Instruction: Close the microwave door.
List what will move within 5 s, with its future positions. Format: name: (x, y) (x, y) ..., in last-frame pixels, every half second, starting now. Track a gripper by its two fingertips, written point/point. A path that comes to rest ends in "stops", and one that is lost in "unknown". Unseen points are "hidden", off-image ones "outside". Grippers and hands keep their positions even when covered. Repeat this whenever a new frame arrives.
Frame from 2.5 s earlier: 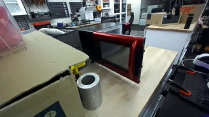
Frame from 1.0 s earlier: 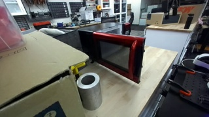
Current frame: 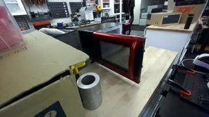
red microwave door: (117, 55) (117, 55) (117, 55) (117, 55) (117, 55) (117, 53) (116, 49) (115, 44) (114, 43) stops
gripper: (132, 16)/(128, 20) (117, 17)/(117, 21) (102, 20)/(108, 24) (98, 33)/(108, 36) (105, 39)/(117, 40) (113, 40)/(126, 41) (123, 36)/(135, 38) (132, 27)/(142, 32) (131, 20)/(139, 27) (129, 18)/(136, 26) (130, 26)/(133, 29)

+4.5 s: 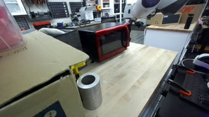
gripper: (129, 18)/(136, 26) (130, 27)/(133, 29) (126, 32)/(126, 32) (121, 32)/(121, 32) (122, 33)/(122, 33) (122, 33)/(122, 33) (120, 32)/(120, 32) (121, 34)/(121, 35) (127, 39)/(130, 43) (126, 28)/(130, 34) (129, 15)/(129, 20)

